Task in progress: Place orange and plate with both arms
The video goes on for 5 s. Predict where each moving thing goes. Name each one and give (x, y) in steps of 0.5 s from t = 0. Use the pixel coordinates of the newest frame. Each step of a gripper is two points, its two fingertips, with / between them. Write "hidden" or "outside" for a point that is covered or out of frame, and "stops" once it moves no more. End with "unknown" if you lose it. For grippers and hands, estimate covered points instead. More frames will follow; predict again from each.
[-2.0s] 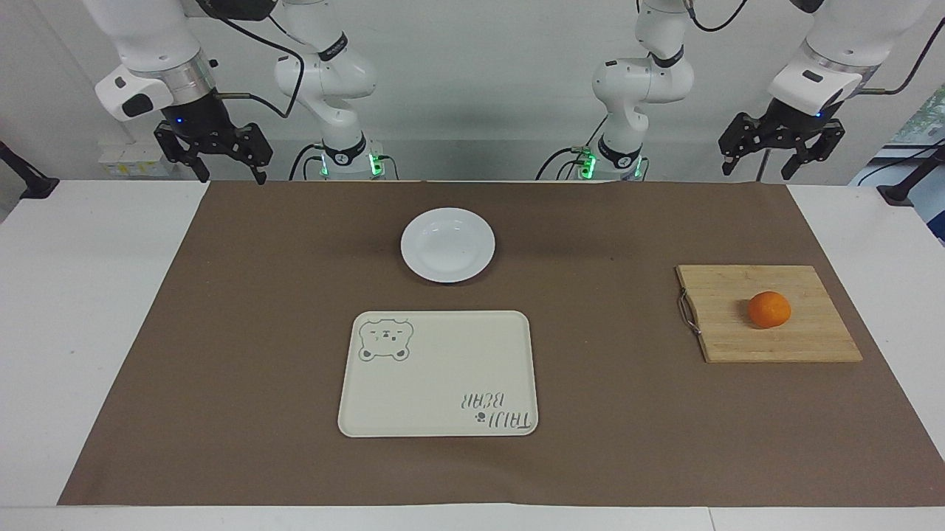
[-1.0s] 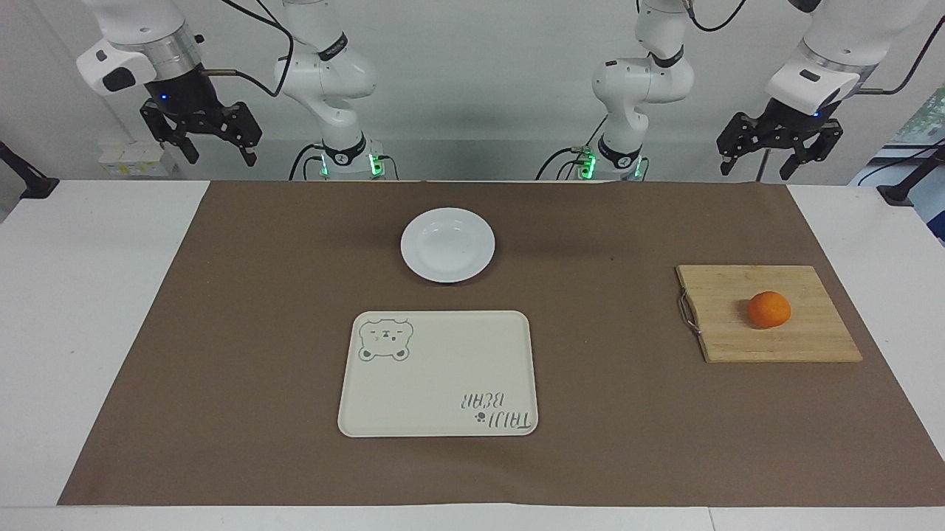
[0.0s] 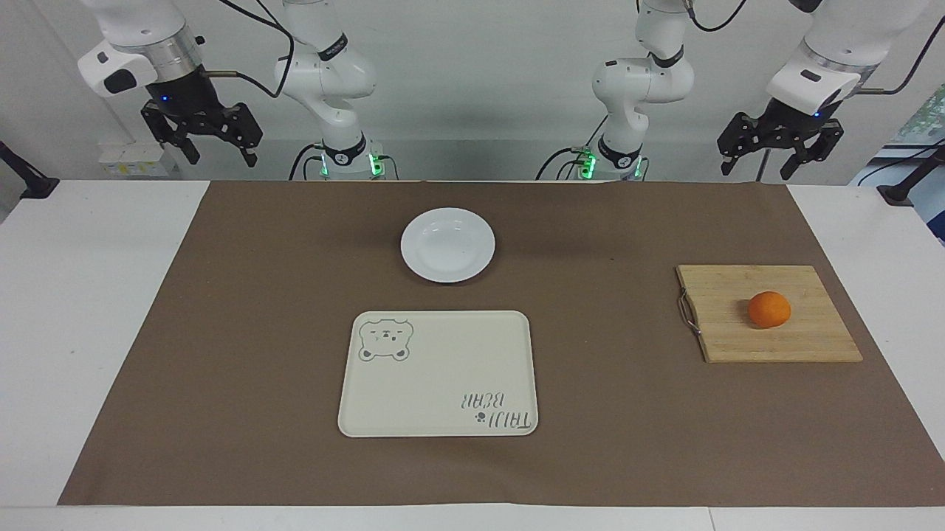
robot's left gripper: (729, 170)/(784, 173) (729, 170)/(784, 173) (729, 170)/(784, 173) (728, 170)/(784, 174) (724, 170)/(780, 174) (734, 175)/(791, 179) (756, 202)/(813, 208) (748, 256)/(800, 265) (761, 288)/(809, 299) (755, 303)/(800, 314) (754, 305)/(788, 313)
robot's right gripper: (197, 159)/(250, 162) (198, 159)/(251, 162) (198, 159)/(251, 162) (198, 159)/(251, 162) (198, 159)/(251, 162) (198, 159)/(251, 162) (198, 159)/(251, 162) (199, 160)/(253, 162) (227, 176)/(278, 173) (233, 185)/(284, 182) (215, 165)/(270, 167)

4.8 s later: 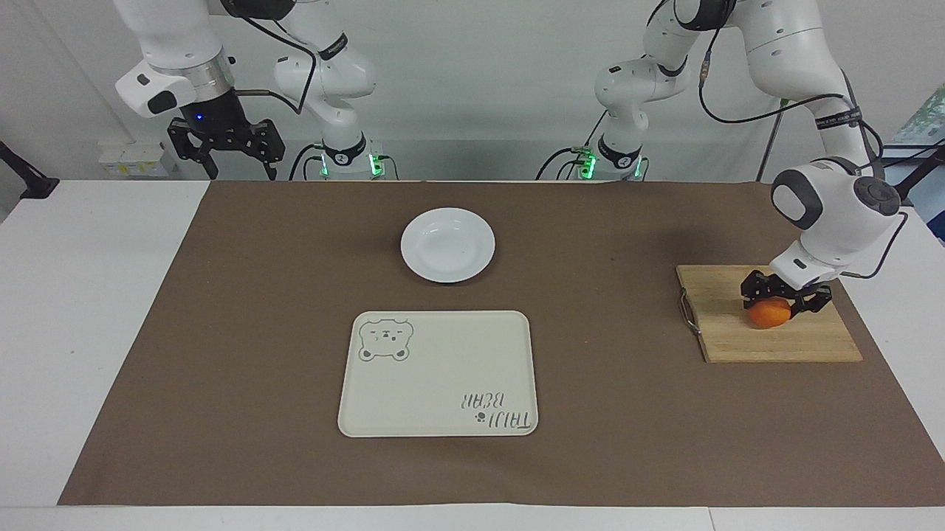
orange: (768, 310) (758, 307) (652, 291) (548, 273) (473, 249) (452, 240) stops
robot's left gripper: (750, 306)/(790, 315) (748, 306)/(783, 315) (642, 293)/(675, 309) (532, 266)/(560, 282) (461, 245)/(486, 260) (440, 235)/(463, 251) (439, 229)/(469, 249) (489, 235)/(526, 251) (579, 247)/(624, 259) (662, 208)/(716, 219) (715, 194)/(773, 203)
robot's right gripper: (216, 175)/(271, 176) (217, 163)/(272, 164) (210, 162)/(264, 164) (210, 162)/(264, 164) (210, 162)/(264, 164) (210, 162)/(264, 164) (210, 162)/(264, 164) (214, 155)/(268, 157) (223, 155)/(276, 155) (288, 208)/(332, 201) (334, 253)/(371, 244)

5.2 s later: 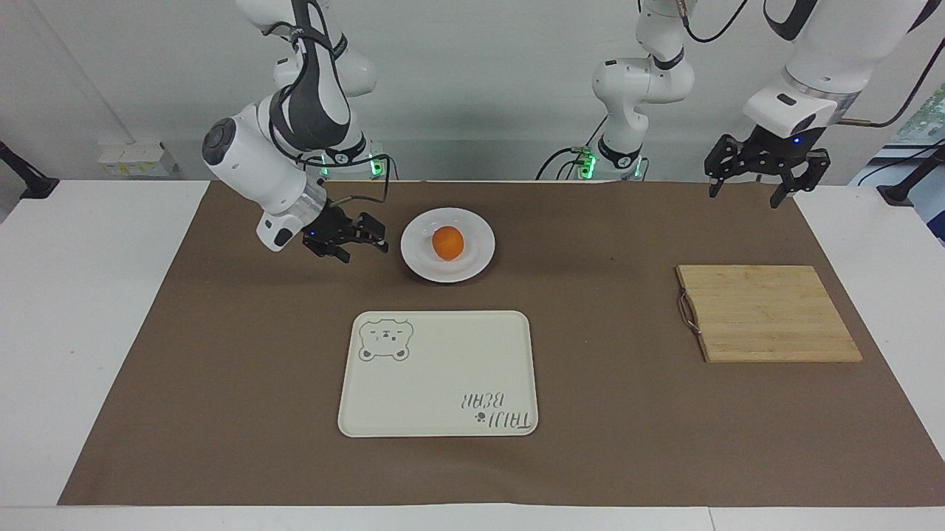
orange: (447, 243) (447, 243) (447, 243) (447, 243) (448, 243) (462, 244) (477, 260) (481, 268) (484, 287) (483, 353) (494, 371)
white plate: (447, 245) (447, 245) (447, 245) (447, 245) (448, 245) (458, 245) (458, 252) (457, 266) (456, 292) (456, 352) (466, 375)
robot's right gripper: (349, 259)/(385, 250) (377, 264)/(407, 253) (395, 263)/(422, 251) (398, 260)/(424, 250) (411, 255)/(431, 247) (423, 251)/(425, 250) (421, 257)/(423, 256) (420, 266)/(422, 264) (412, 297)/(415, 296) (409, 355)/(411, 354) (421, 375)/(423, 374)

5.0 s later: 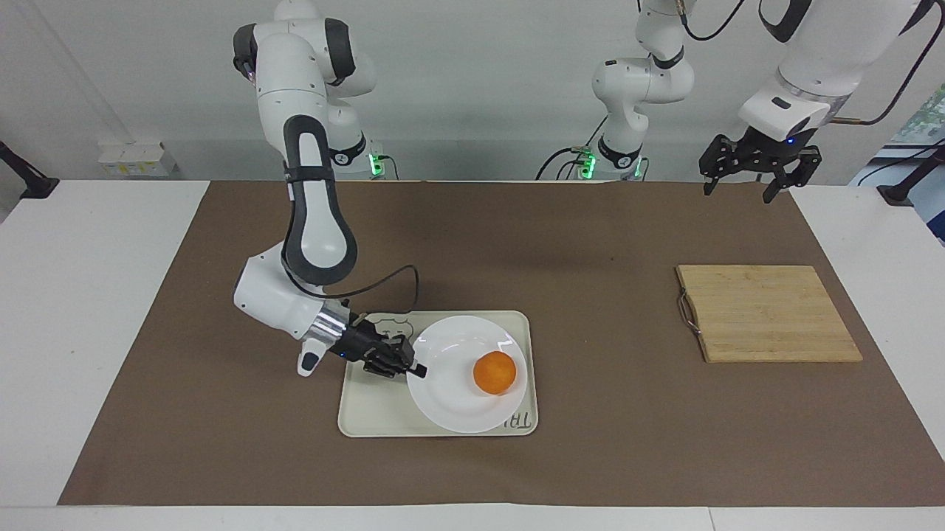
orange: (495, 372) (480, 367) (469, 360) stops
white plate: (467, 375) (454, 375) (445, 375) stops
robot's right gripper: (421, 375)/(423, 374) (413, 377)/(415, 376) (399, 378)/(403, 376) (354, 386)/(388, 375) (306, 374)/(351, 365) (286, 314)/(330, 318) (248, 253)/(289, 264) (208, 220)/(253, 230) (204, 176)/(253, 184) (204, 156)/(254, 161) (206, 163)/(259, 168)

